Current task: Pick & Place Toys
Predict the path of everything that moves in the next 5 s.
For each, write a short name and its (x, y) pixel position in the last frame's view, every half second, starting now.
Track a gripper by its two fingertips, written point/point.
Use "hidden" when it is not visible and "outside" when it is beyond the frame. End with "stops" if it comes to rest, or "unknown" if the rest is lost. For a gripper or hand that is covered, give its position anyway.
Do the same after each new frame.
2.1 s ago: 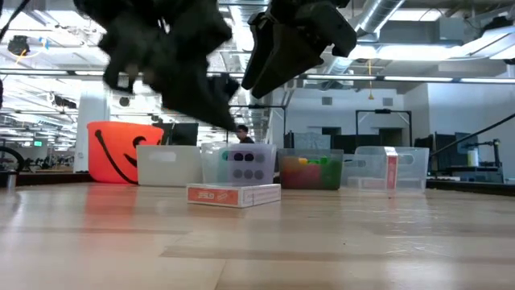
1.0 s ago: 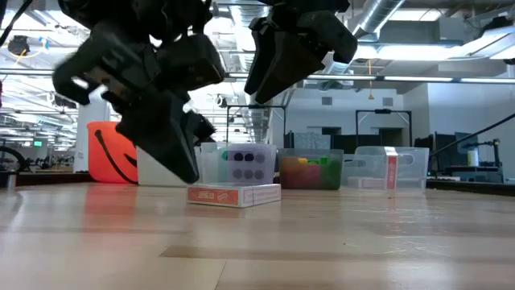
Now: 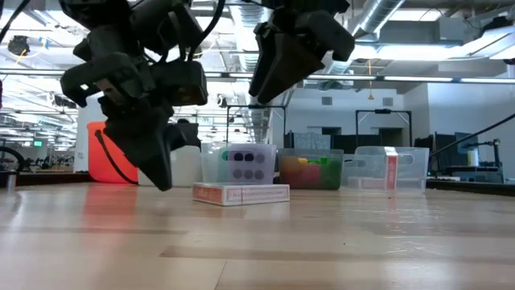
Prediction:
red and white playing card box: (241, 194) (242, 194) (258, 193) (258, 193) (258, 193) (258, 193) (258, 193) (258, 193) (252, 193) (284, 141) (316, 89)
robot's left gripper: (163, 190)/(163, 190) (188, 205)/(188, 205) (202, 182)/(202, 182) (178, 139)/(178, 139) (184, 114)/(184, 114) (184, 114)/(184, 114) (184, 114)/(184, 114) (184, 114)/(184, 114) (184, 114)/(184, 114) (185, 114)/(185, 114) (184, 97)/(184, 97)
robot's right gripper: (260, 101)/(252, 95) (272, 113)/(263, 109) (287, 120)/(276, 116) (337, 129)/(325, 128) (336, 72)/(328, 89) (328, 131)/(320, 140) (325, 172)/(313, 181) (302, 199)/(295, 195) (276, 211)/(270, 204) (270, 173)/(267, 175) (294, 74)/(312, 82)

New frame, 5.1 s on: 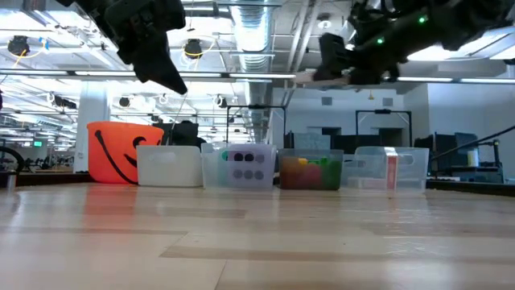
red and white playing card box: (322, 79) (335, 111) (348, 143) (359, 170) (360, 176) stops
robot's left gripper: (184, 93)/(184, 93) (184, 91)/(184, 91) (184, 91)/(184, 91) (184, 90)/(184, 90) (186, 3)/(186, 3) (150, 32)/(150, 32) (143, 28)/(143, 28) (120, 10)/(120, 10) (112, 14)/(112, 14) (111, 83)/(111, 83) (110, 95)/(110, 95)
robot's right gripper: (312, 78)/(334, 82) (338, 98)/(362, 99) (354, 116)/(379, 115) (351, 126)/(375, 123) (392, 20)/(389, 33) (446, 17)/(424, 46) outside/(448, 8) outside/(448, 16) outside/(439, 43) (499, 12)/(434, 54) (499, 13)/(434, 54)

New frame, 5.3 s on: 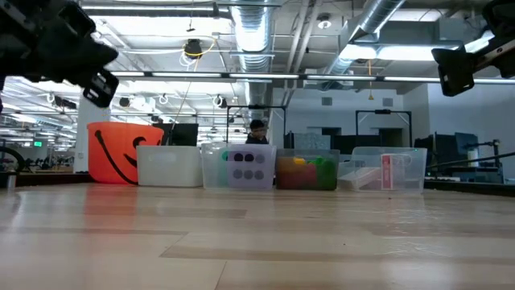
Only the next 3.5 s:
robot's left gripper: (115, 59)/(115, 59) (119, 26)/(119, 26) stops

